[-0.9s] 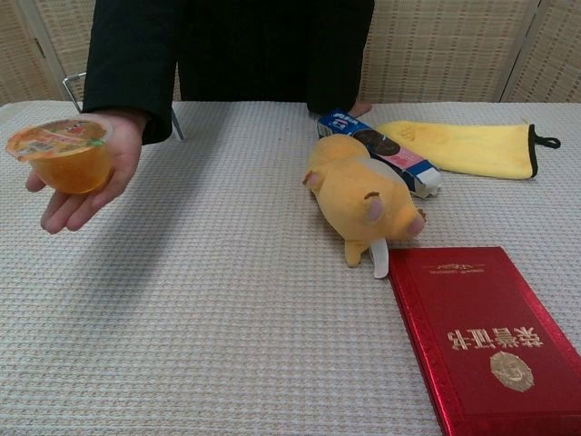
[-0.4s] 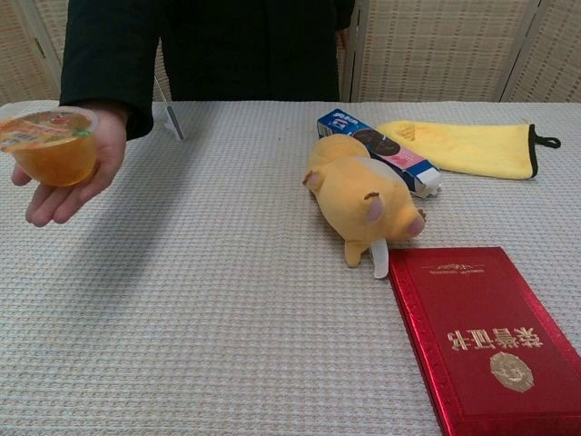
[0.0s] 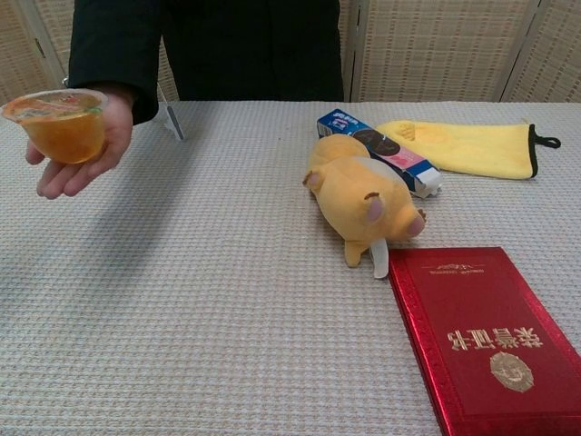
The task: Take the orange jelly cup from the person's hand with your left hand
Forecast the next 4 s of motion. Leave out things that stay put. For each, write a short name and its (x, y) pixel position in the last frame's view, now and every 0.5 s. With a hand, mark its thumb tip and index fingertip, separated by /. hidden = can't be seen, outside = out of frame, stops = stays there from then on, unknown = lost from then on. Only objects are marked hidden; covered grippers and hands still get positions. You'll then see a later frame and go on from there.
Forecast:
orange jelly cup: (61, 125) (72, 134) (66, 134) (67, 128) (38, 95) (49, 213) (89, 271) (107, 276) (117, 279)
human hand: (32, 160) (44, 166) (42, 170) (45, 172) (59, 171) (83, 166) (92, 174) (94, 167) (95, 163)
left five-fingered robot hand: outside (5, 180)/(82, 65) (42, 180)/(112, 96) (76, 168)/(114, 117) (51, 144)/(85, 84) (54, 268)/(107, 207) (88, 314)/(142, 269) (57, 285)/(124, 193) (39, 267)/(113, 147)

